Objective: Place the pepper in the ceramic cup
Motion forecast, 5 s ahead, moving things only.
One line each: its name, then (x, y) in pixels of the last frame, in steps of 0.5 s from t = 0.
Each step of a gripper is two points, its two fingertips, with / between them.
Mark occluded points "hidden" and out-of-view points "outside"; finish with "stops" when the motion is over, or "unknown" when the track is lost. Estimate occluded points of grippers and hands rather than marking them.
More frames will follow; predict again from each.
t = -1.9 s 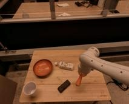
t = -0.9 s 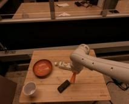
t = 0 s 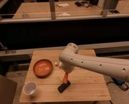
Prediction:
orange pepper: (66, 77) (64, 77) (61, 78) (57, 78) (57, 78) (55, 78) (52, 79) (51, 79) (50, 79) (48, 79) (47, 79)
robot's right gripper: (65, 73)/(64, 72) (64, 73)/(63, 72) (61, 73)/(60, 73) (57, 73)/(56, 73) (56, 73)/(55, 73) (54, 74)/(53, 74) (51, 74)/(50, 74) (50, 74)/(49, 74) (49, 75)/(48, 75) (48, 75)/(47, 75) (46, 74)/(45, 75)

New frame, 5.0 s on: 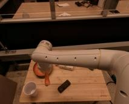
orange pepper: (47, 79) (46, 78) (45, 77) (44, 77) (43, 77) (42, 77) (41, 78) (40, 78) (38, 79) (37, 80) (36, 81)
robot's right gripper: (46, 74)/(45, 75) (45, 74)/(44, 74) (44, 73)/(43, 73) (43, 72)/(42, 72) (41, 72)/(40, 72) (40, 73)/(39, 73) (38, 73)/(37, 74) (37, 74)/(36, 74) (36, 75)/(35, 75) (35, 75)/(34, 76) (34, 77)/(33, 77)

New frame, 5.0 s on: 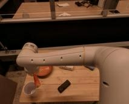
orange pepper: (36, 81) (36, 81) (36, 82) (35, 82) (35, 82) (35, 83) (35, 83) (35, 83) stops
robot's right gripper: (34, 77)/(33, 77) (34, 77)/(33, 78) (33, 78)/(32, 78) (33, 78)/(32, 79) (33, 79)/(31, 79) (32, 79)/(31, 80) (33, 79)/(29, 81) (33, 79)/(29, 81) (33, 79)/(29, 81) (32, 80)/(29, 81) (32, 80)/(29, 82)

